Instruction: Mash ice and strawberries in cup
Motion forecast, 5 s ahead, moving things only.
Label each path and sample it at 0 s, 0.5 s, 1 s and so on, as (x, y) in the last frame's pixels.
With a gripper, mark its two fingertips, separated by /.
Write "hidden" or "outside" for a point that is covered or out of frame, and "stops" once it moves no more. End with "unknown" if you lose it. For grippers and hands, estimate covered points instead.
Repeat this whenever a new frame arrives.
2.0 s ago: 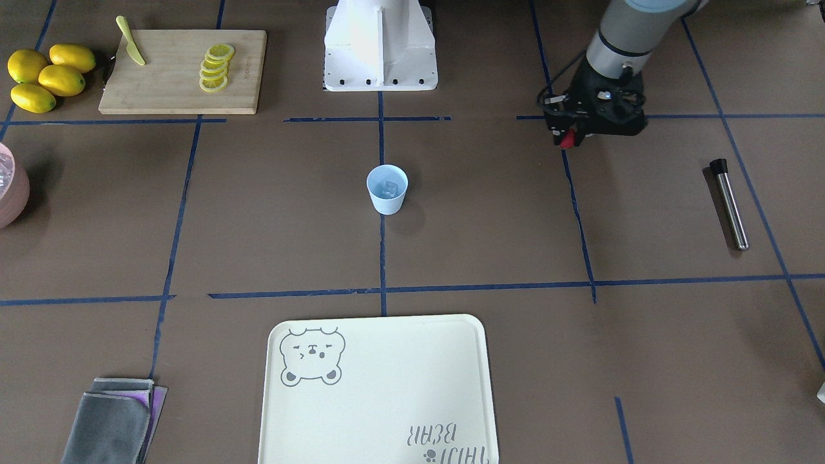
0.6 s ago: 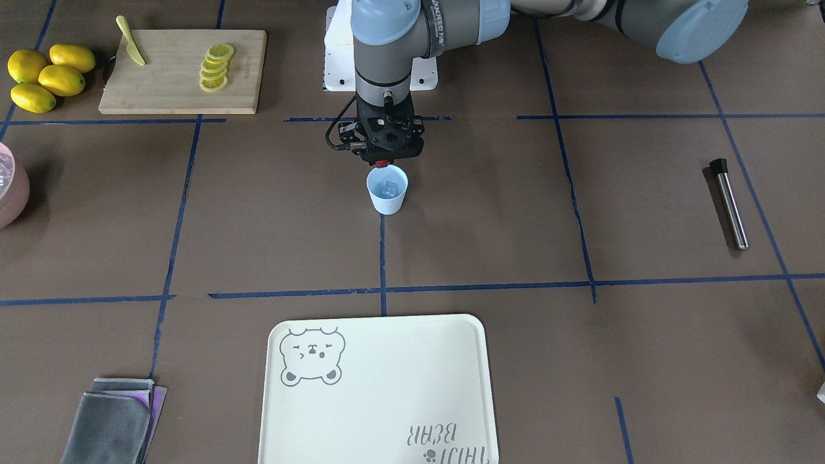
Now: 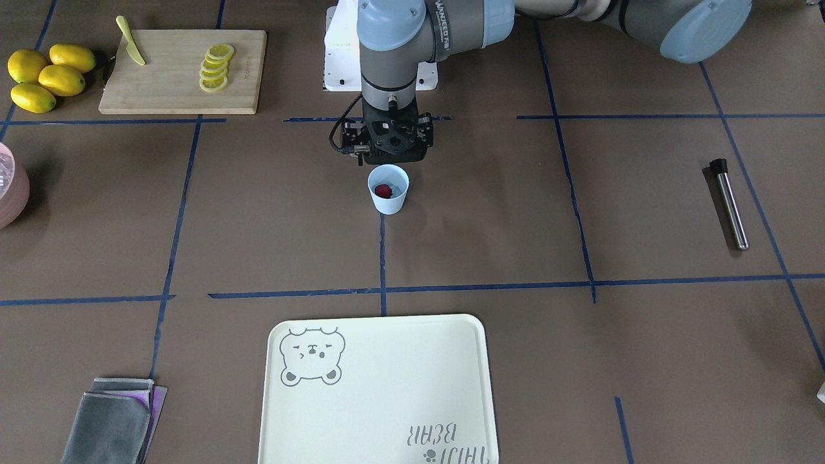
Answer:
steel muddler with black tip: (730, 204) (730, 204) (730, 204) (730, 204) (730, 204) (730, 204) (730, 204) (730, 204) (729, 204) (738, 213) (753, 228)
robot's left gripper: (411, 158)/(364, 161) (495, 171)/(446, 169) (666, 189)/(614, 181) (745, 185)/(695, 176) (760, 212)/(715, 202) (763, 215)/(720, 209) (757, 220)/(720, 218) (755, 221)/(720, 219) (741, 223)/(729, 222) (744, 225)/(731, 223) (765, 246)/(749, 240)

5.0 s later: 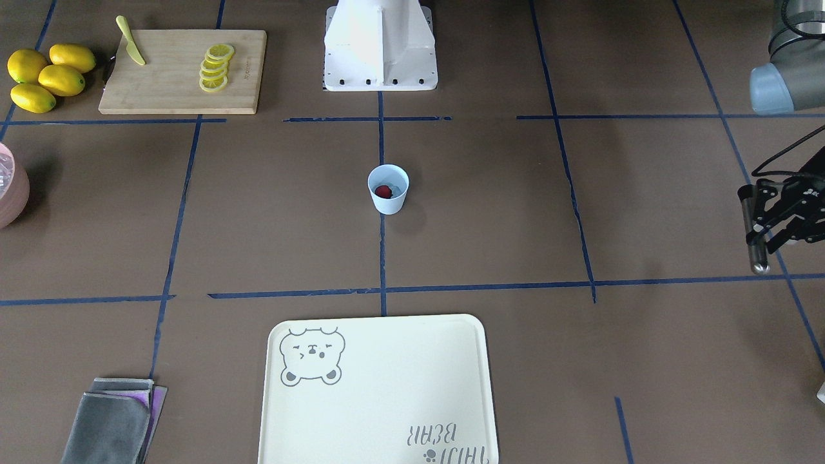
steel muddler with black tip: (754, 229) (662, 209) (569, 188) (498, 173) (451, 164) (403, 155) (389, 156) (390, 161) (392, 166) (418, 160) (461, 156)
robot's left gripper: (764, 248)/(748, 242) (714, 250)/(697, 237) (575, 208)/(563, 192) (468, 152)/(460, 136) (412, 118)/(405, 103) (393, 140)/(386, 126) (391, 152)/(385, 140) (388, 152)/(381, 140) (394, 160)/(387, 147) (407, 160)/(398, 146) (452, 167)/(439, 156)

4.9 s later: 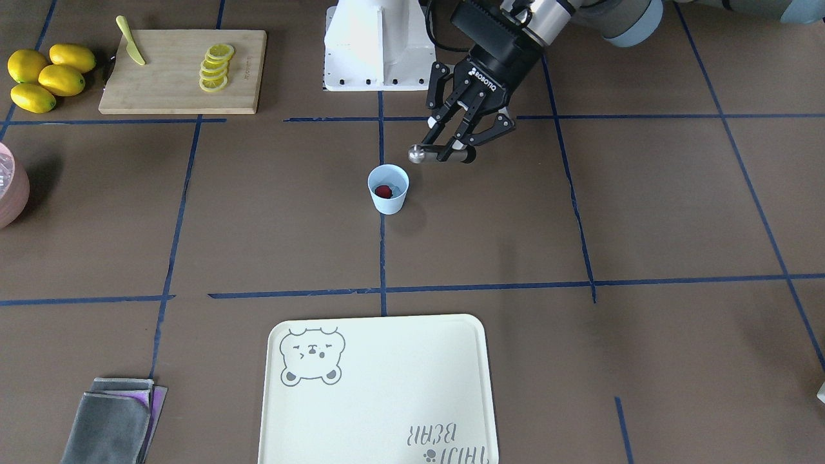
steel muddler with black tip: (441, 153) (541, 166) (640, 179) (699, 189) (712, 197) (722, 202) stops
robot's left gripper: (437, 160)/(425, 149) (524, 188)/(508, 184) (668, 205)/(652, 206) (721, 206)/(706, 206) (734, 215)/(721, 215) (734, 221)/(722, 221) (751, 217)/(722, 217) (796, 214)/(751, 213) outside/(810, 193) outside outside

